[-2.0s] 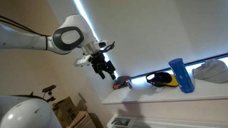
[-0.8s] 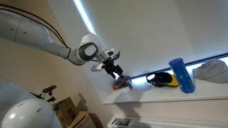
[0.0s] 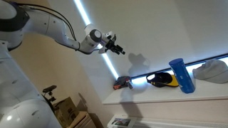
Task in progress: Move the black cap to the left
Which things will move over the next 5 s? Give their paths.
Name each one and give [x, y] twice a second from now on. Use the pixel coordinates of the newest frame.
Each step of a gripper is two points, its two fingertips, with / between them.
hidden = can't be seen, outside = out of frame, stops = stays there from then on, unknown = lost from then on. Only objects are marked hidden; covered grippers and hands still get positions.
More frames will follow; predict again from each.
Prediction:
robot gripper: [119, 54]/[124, 54] [132, 58]/[137, 57] [136, 69]/[141, 70] [138, 69]/[145, 69] [138, 70]/[145, 70] [141, 72]/[147, 72] [144, 73]/[150, 73] [146, 75]/[151, 73] [147, 76]/[151, 74] [148, 77]/[151, 76] [147, 75]/[148, 74]

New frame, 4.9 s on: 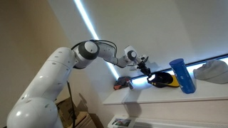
black cap with yellow brim: [164, 80] [153, 77] [144, 73] [138, 63] [131, 55] [119, 62] [112, 67] [116, 65] [114, 60] [110, 56] [103, 55]
robot gripper: [149, 77]/[150, 76] [141, 69]/[142, 69] [133, 62]/[134, 61] [128, 52]/[129, 52] [122, 45]/[123, 44] [113, 53]/[114, 52] [107, 58]/[108, 57] [109, 56]/[110, 55] [107, 51]/[108, 51] [104, 48]/[105, 47] [99, 46]/[100, 46]

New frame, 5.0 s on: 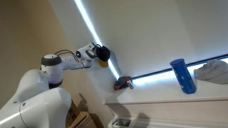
black cap with yellow brim: [103, 55] [106, 57] [108, 58] [110, 58] [109, 52] [107, 47] [107, 51] [106, 55] [106, 54] [106, 51] [105, 49]
robot gripper: [99, 46]/[100, 46] [102, 47]/[103, 46] [104, 47]/[105, 47] [106, 47]/[107, 46] [104, 42]/[105, 42] [102, 38]/[103, 38] [101, 42]/[102, 42] [101, 45]/[102, 45] [101, 44]/[102, 44] [101, 42]/[102, 41] [100, 40]/[101, 39]

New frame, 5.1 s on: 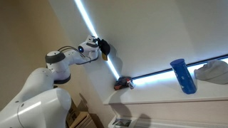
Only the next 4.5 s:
black cap with yellow brim: [104, 49] [104, 41] [107, 44] [102, 36] [99, 20] [103, 34] [108, 49] [111, 60] [112, 63] [110, 60]
robot gripper: [99, 39]/[100, 39] [96, 32]/[97, 32] [99, 33]/[101, 33] [94, 24]/[95, 24] [90, 6]/[92, 7] [96, 22]/[97, 22] [101, 38]/[102, 38] [104, 49]/[105, 49] [106, 52]/[107, 52] [102, 48]/[103, 48]

